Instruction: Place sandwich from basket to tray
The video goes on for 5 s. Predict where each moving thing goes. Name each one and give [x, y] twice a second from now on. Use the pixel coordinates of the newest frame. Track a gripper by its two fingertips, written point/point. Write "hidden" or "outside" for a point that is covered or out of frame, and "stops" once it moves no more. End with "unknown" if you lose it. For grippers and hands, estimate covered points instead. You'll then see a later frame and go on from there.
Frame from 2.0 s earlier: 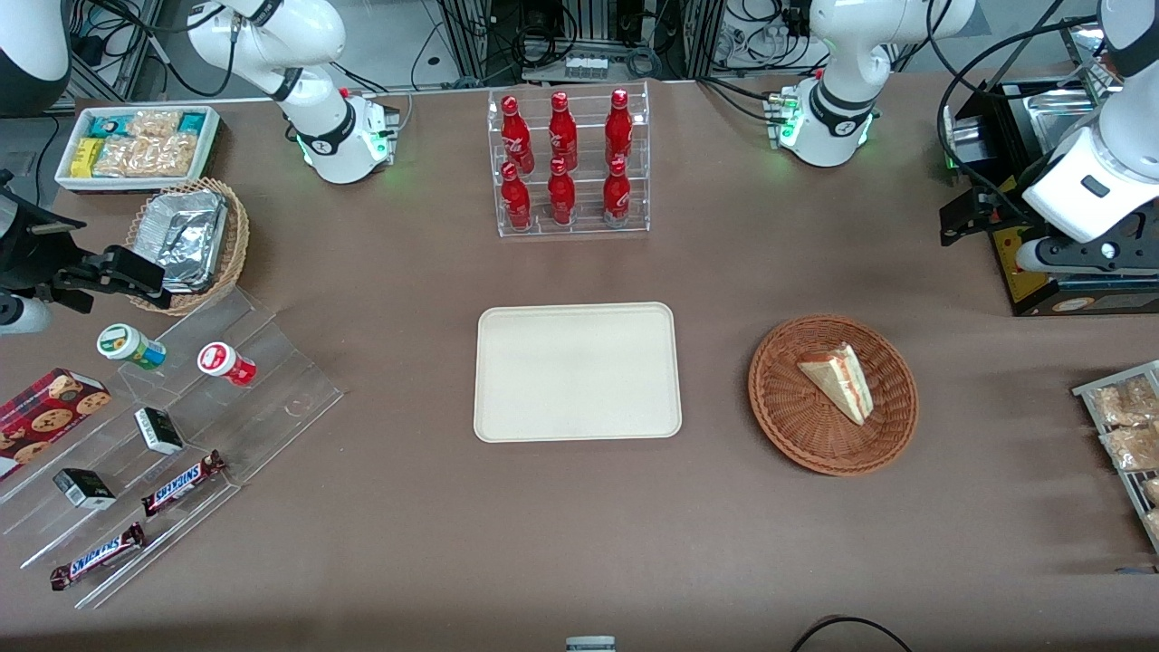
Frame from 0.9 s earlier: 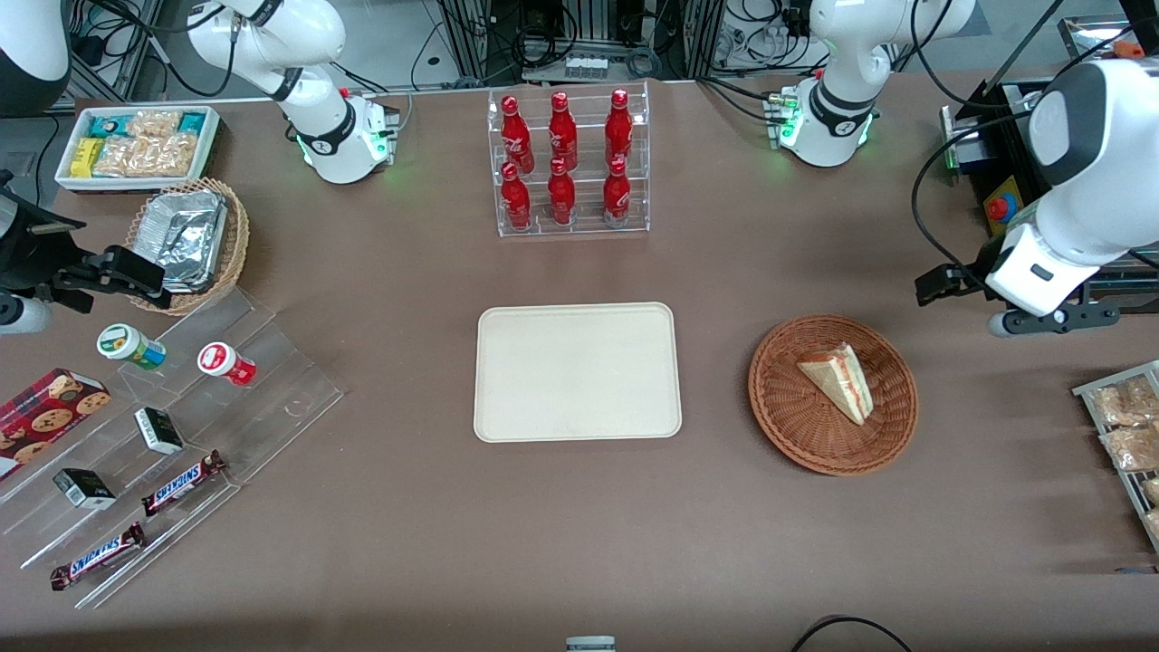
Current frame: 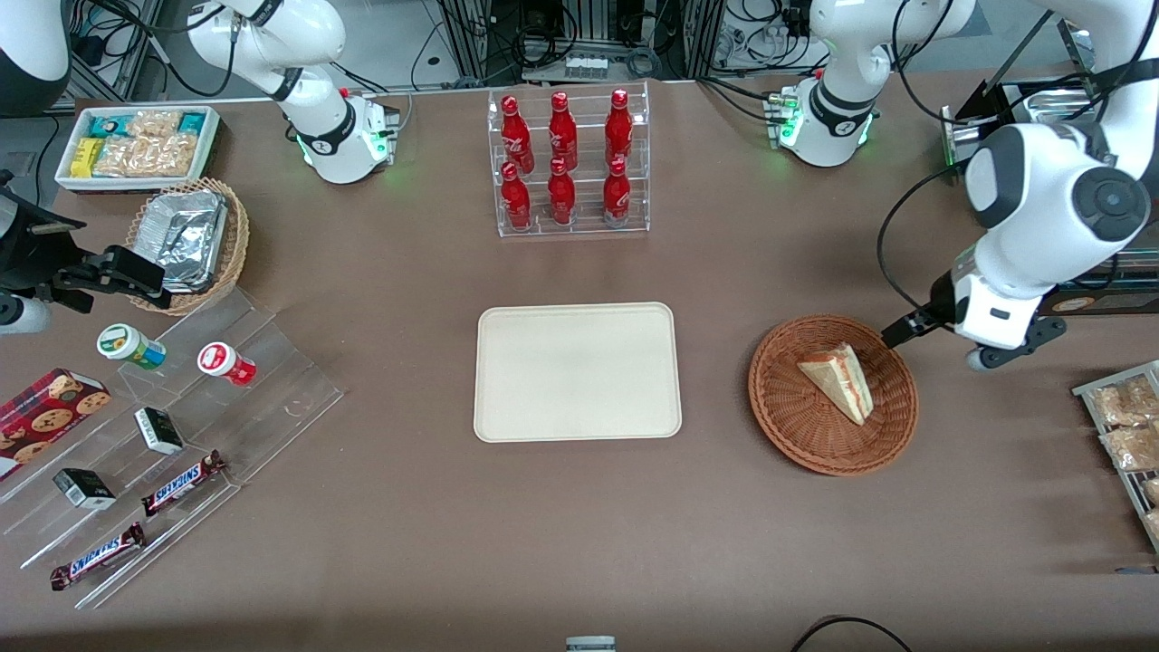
triangular sandwich: [838, 380] [838, 380] [838, 380] [838, 380] [838, 380] [839, 381] [843, 385] [851, 384] [820, 377] [746, 364] [669, 362]
gripper: [887, 344]/[933, 320] [853, 353]/[897, 329] [843, 361]/[884, 336] [833, 369]/[871, 343] [825, 377]/[862, 352] [832, 374]/[845, 364] [835, 373]/[844, 366] [855, 371]/[862, 367] [817, 358]/[826, 355] [743, 334]/[752, 335] [671, 335]/[680, 336]

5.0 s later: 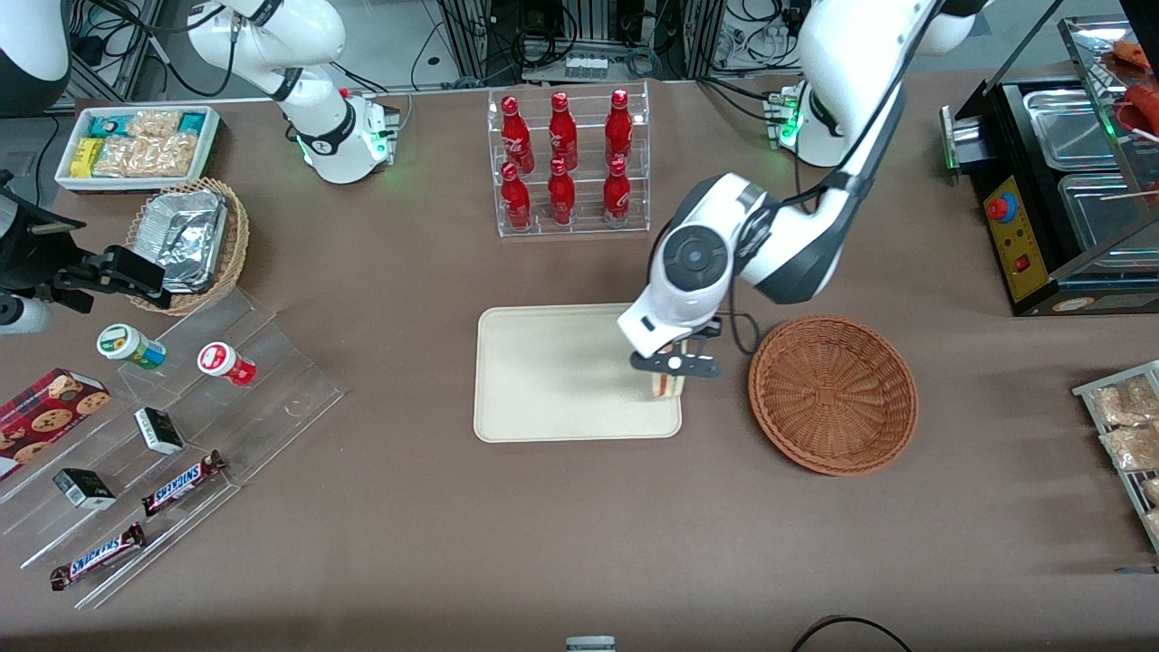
triangular sandwich: [666, 362] [633, 371] [622, 375] stops
gripper: [669, 336]/[678, 336] [630, 352]/[638, 353] [622, 357]/[630, 358] [611, 358]/[634, 359] [598, 357]/[646, 358] [595, 362]/[645, 363] [618, 359]/[672, 357] [661, 380]/[719, 372] [734, 390]/[795, 380] [831, 393]/[893, 376] [917, 354]/[985, 344]

